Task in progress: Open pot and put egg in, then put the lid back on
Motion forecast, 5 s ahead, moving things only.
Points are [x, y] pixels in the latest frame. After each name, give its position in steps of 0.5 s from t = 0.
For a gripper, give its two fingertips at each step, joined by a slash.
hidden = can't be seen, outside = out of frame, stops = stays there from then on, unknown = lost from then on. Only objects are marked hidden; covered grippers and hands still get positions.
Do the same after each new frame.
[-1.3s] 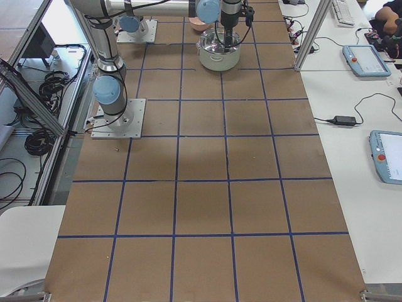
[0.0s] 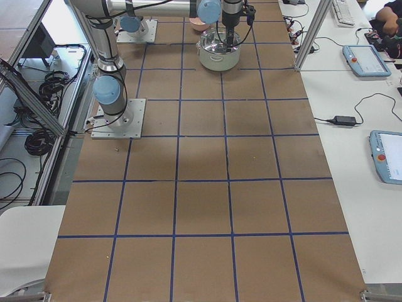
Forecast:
glass pot lid: [219, 40] [219, 40] [219, 40] [219, 40] [219, 40] [219, 40] [219, 40] [219, 40] [220, 40] [226, 42] [234, 46]
robot's left gripper: outside outside outside/[203, 5] [201, 8]/[202, 14] [201, 11]/[202, 18] [199, 15]/[199, 21] [198, 16]/[198, 23] [197, 18]/[197, 25] stops
robot's right gripper: [229, 38]/[229, 51] [230, 38]/[230, 51] [237, 35]/[238, 48] [239, 28]/[239, 41] [235, 24]/[232, 36] [230, 29]/[228, 40] [226, 29]/[224, 40] [223, 30]/[221, 40] [223, 33]/[222, 39] [230, 27]/[228, 34] [242, 29]/[240, 36]

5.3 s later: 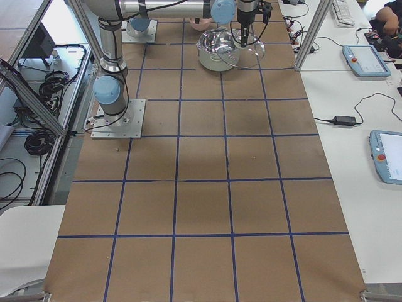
glass pot lid: [239, 48] [238, 51] [237, 54] stops
robot's left gripper: [197, 21]/[197, 28] [196, 21]/[197, 28] [197, 21]/[197, 28] [199, 20]/[199, 27] [200, 21]/[200, 28] [200, 24]/[200, 27] [200, 24]/[201, 27] [205, 19]/[205, 23] [208, 15]/[209, 19] [209, 12]/[210, 16] [217, 13]/[217, 17]
robot's right gripper: [245, 38]/[244, 45] [242, 45]/[242, 52] stops

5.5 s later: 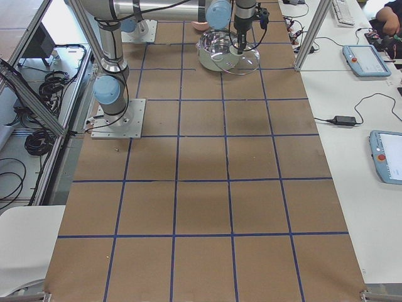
glass pot lid: [235, 56] [235, 56] [235, 56] [235, 56] [235, 54] [235, 48] [235, 42] [233, 38] [227, 38] [222, 38] [221, 39]
robot's left gripper: [223, 20]/[224, 24] [220, 30]/[221, 34] [222, 22]/[223, 30] [221, 0]/[223, 8] outside outside outside outside outside outside outside
robot's right gripper: [239, 45]/[240, 53] [239, 45]/[240, 53] [239, 45]/[240, 53] [239, 45]/[240, 53] [240, 45]/[240, 53] [239, 42]/[240, 49] [239, 32]/[239, 39] [235, 28]/[236, 34] [231, 28]/[231, 34] [225, 29]/[226, 34] [224, 30]/[225, 35]

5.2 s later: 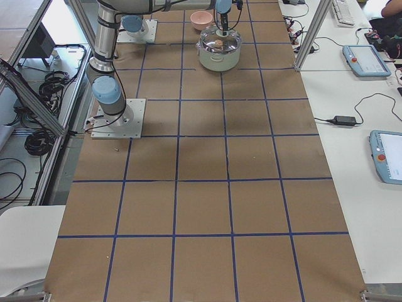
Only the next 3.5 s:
robot's right gripper: [224, 30]/[225, 35] [223, 30]/[224, 35] [224, 30]/[224, 36] [223, 28]/[224, 36] [227, 23]/[228, 33] [238, 27]/[237, 39] [234, 43]/[233, 56] [233, 43]/[234, 56]

